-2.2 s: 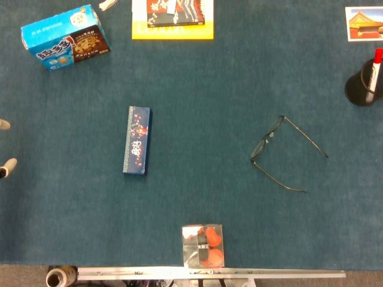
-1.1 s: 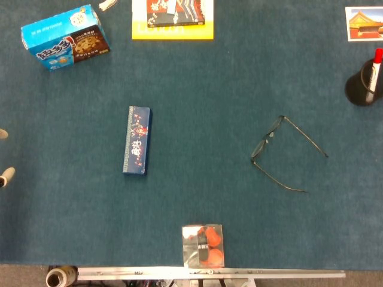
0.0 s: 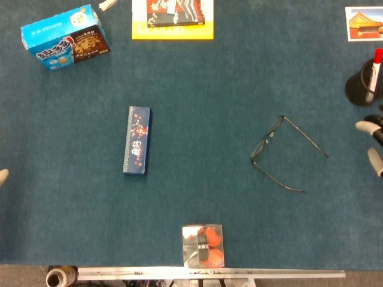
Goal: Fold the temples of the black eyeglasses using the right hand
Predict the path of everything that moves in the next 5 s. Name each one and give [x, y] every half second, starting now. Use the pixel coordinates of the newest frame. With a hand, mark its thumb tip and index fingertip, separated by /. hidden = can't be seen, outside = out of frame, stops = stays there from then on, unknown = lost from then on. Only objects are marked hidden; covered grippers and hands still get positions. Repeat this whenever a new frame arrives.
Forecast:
black thin-framed eyeglasses: [282, 151] [282, 151] [282, 151] [282, 151] [282, 151] [282, 151] [279, 149] [270, 141] [263, 131] [259, 125] [258, 123]
right robot hand: [370, 151]/[357, 126] [343, 151]/[323, 138] [316, 153]/[298, 144] [298, 152]/[288, 150] [284, 151]/[276, 152] [276, 149]/[268, 150] [269, 145]/[261, 146] [263, 136]/[256, 137] [256, 127]/[248, 127] [257, 121]/[248, 121] [265, 119]/[257, 119]

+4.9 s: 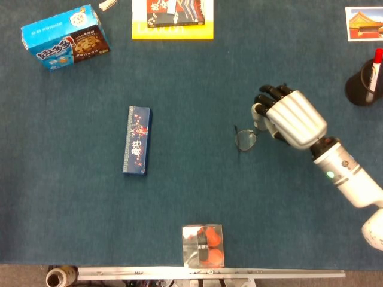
right robot hand: [264, 118]/[256, 118] [268, 120]/[259, 120] [265, 128]/[255, 126] [267, 120]/[259, 114] [285, 96]/[277, 84] [299, 82]/[291, 66] [307, 76]/[301, 56] [310, 72]/[305, 52] [301, 75]/[296, 55] [290, 82]/[285, 63] [281, 92]/[275, 72]

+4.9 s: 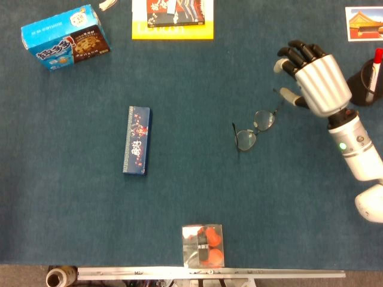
right robot hand: [282, 90]/[276, 71] [275, 100]/[268, 80] [267, 109]/[259, 90] [263, 117]/[254, 99] [262, 121]/[254, 102] [264, 121]/[256, 103] [263, 110]/[255, 92] [250, 110]/[241, 92] [236, 124]/[224, 108] [235, 128]/[223, 112] [248, 121]/[237, 106]

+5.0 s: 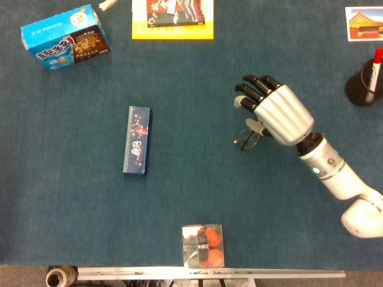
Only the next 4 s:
right robot hand: [248, 121]/[237, 106] [257, 121]/[247, 105] [260, 120]/[250, 104] [261, 120]/[251, 104] [264, 123]/[254, 106] [270, 122]/[260, 104] [285, 119]/[278, 100] outside outside

